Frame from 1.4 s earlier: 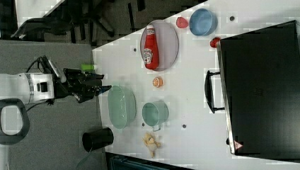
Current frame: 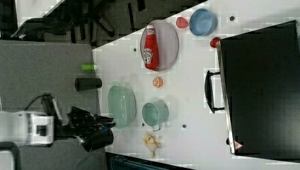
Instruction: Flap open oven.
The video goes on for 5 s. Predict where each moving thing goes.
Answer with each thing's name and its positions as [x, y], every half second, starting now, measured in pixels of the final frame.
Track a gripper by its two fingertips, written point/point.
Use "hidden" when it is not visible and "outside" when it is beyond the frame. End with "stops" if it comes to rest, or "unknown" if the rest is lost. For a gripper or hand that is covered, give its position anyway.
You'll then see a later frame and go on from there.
oven door with black handle: [221, 92] [221, 92] [221, 92] [221, 92] [221, 92] [221, 92] [221, 92] [217, 91] [214, 90] stops
black robot gripper: [113, 119]/[115, 124] [138, 105]/[141, 108] [168, 97]/[172, 100] [202, 94]/[207, 96] [212, 94]/[217, 95] [216, 94]/[221, 94] [218, 93]/[223, 94] [212, 92]/[216, 93] [205, 92]/[209, 93] [199, 93]/[202, 94] [200, 96]/[202, 97]

